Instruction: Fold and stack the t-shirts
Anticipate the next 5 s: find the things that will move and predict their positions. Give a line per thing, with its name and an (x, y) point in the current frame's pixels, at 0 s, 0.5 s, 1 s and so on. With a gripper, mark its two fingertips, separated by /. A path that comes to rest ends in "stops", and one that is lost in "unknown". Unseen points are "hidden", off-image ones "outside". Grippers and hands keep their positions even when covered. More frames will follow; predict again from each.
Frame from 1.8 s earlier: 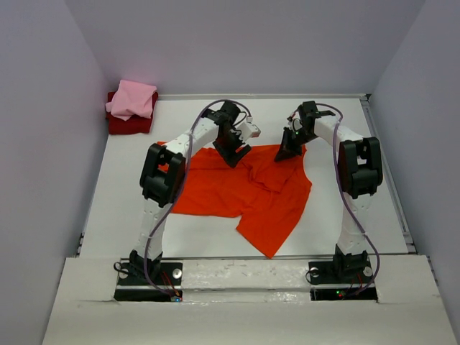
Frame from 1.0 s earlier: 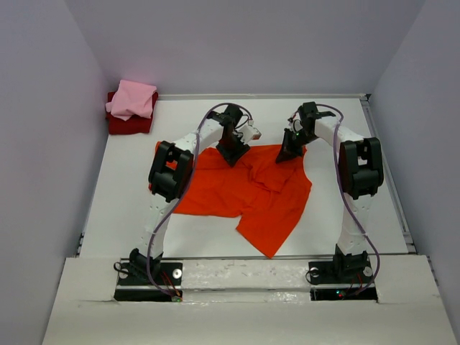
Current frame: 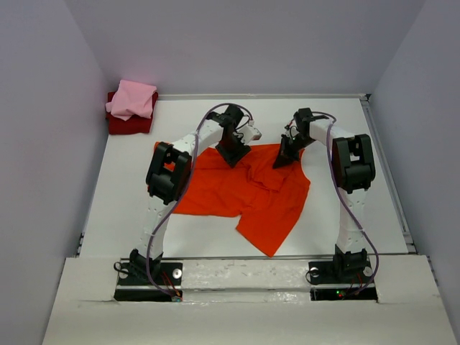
robot's left gripper: (227, 159)/(234, 168) (229, 162)/(232, 165) (230, 165)/(230, 165) (237, 176)/(237, 176) (230, 174)/(239, 185) (226, 162)/(238, 174) (227, 154)/(238, 167) (224, 157)/(235, 168) (225, 162)/(231, 168) (220, 160)/(230, 169) (220, 161)/(226, 166)

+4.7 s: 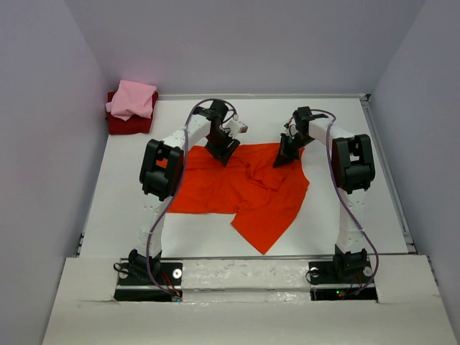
robot's left gripper: (219, 159)/(227, 166) (220, 162)/(225, 166) (223, 166)/(223, 166) (221, 168)/(221, 168) (225, 174)/(227, 176) (220, 170)/(232, 182) (178, 143)/(196, 148) (180, 141)/(197, 139) (193, 125)/(196, 127) (162, 148)/(163, 142) (167, 147)/(169, 140)
robot's right gripper: (276, 167)/(276, 167) (276, 167)/(276, 167) (276, 167)/(276, 167) (276, 166)/(276, 166) (277, 165)/(277, 165) (277, 165)/(277, 165) (277, 165)/(277, 165) (276, 165)/(276, 165) (276, 162)/(276, 162) (276, 154)/(276, 154) (276, 155)/(276, 155)

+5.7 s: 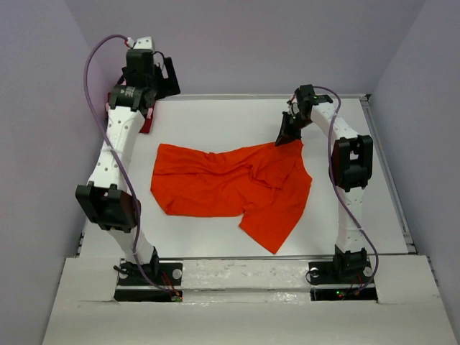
robot's left gripper: (149, 91)/(174, 86) (136, 120)/(162, 113) (155, 129)/(178, 125) (165, 138)/(184, 133) (148, 143)/(166, 135) (153, 153)/(169, 144) (155, 155)/(170, 145) (156, 153)/(170, 143) (157, 152)/(172, 143) (161, 152)/(175, 143) (167, 152)/(171, 149)
robot's right gripper: (276, 145)/(276, 145) (275, 138)/(275, 138) (276, 140)/(276, 140) (276, 142)/(276, 142) (275, 142)/(275, 142) (279, 139)/(287, 144) (297, 138)/(307, 146) (298, 143)/(308, 152) (299, 143)/(307, 151) (294, 147)/(296, 149) (294, 148)/(294, 148)

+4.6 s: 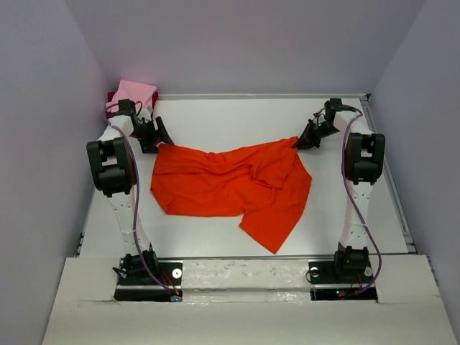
orange t-shirt: (239, 187) (240, 186) (242, 178) (243, 174) stops
robot's left gripper: (162, 152)/(174, 145) (166, 152)/(171, 150) (163, 148)/(167, 146) (162, 141)/(166, 138) (160, 139)/(164, 136) (176, 159)/(181, 156) (179, 174)/(194, 165) (178, 183)/(194, 175) (174, 178)/(191, 173) (175, 176)/(194, 175) (171, 176)/(190, 180)
robot's right gripper: (294, 149)/(294, 149) (295, 148)/(295, 148) (298, 142)/(298, 142) (301, 136)/(304, 139) (301, 127)/(313, 140) (307, 154)/(322, 167) (303, 184)/(318, 199) (299, 183)/(311, 197) (301, 188)/(306, 195) (304, 193)/(304, 193) (304, 191)/(304, 191)

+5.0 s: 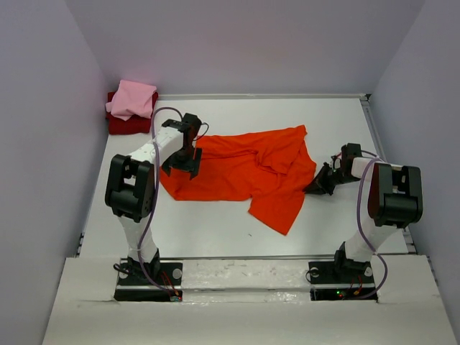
orange t-shirt: (244, 172) (244, 171) (244, 171) (244, 171) (243, 169) (243, 168) (243, 164) (242, 158) (240, 153) (239, 149) (239, 146)
robot's left gripper: (171, 176)/(190, 179) (171, 178)/(188, 182) (174, 184)/(188, 187) (173, 185)/(184, 187) (174, 185)/(176, 186) (166, 184)/(166, 184) (158, 180)/(158, 180) (154, 179)/(154, 179) (151, 167)/(151, 167) (148, 160)/(148, 160) (151, 143)/(151, 143)
robot's right gripper: (304, 191)/(304, 191) (304, 189)/(304, 189) (305, 188)/(305, 188) (305, 189)/(305, 189) (304, 189)/(304, 189) (305, 185)/(305, 185) (310, 176)/(311, 176) (312, 163)/(312, 163) (313, 151)/(313, 151) (313, 138)/(313, 138) (312, 132)/(312, 132)

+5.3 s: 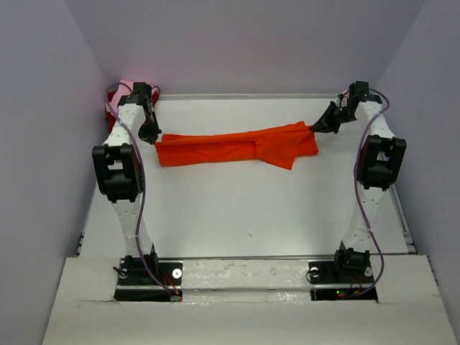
robot's left gripper: (153, 143)/(153, 143) (155, 142)/(155, 142) (144, 139)/(161, 135) (146, 143)/(164, 137) (146, 168)/(160, 157) (149, 162)/(160, 150) (156, 159)/(164, 146) (162, 158)/(169, 147) (169, 156)/(170, 155) (161, 157)/(162, 157) (160, 158)/(160, 158)
robot's right gripper: (311, 131)/(311, 131) (307, 133)/(307, 133) (304, 121)/(314, 133) (306, 123)/(315, 134) (311, 134)/(318, 147) (311, 133)/(318, 146) (309, 135)/(314, 147) (306, 139)/(309, 146) (308, 143)/(308, 143) (309, 140)/(309, 140) (314, 144)/(314, 144)

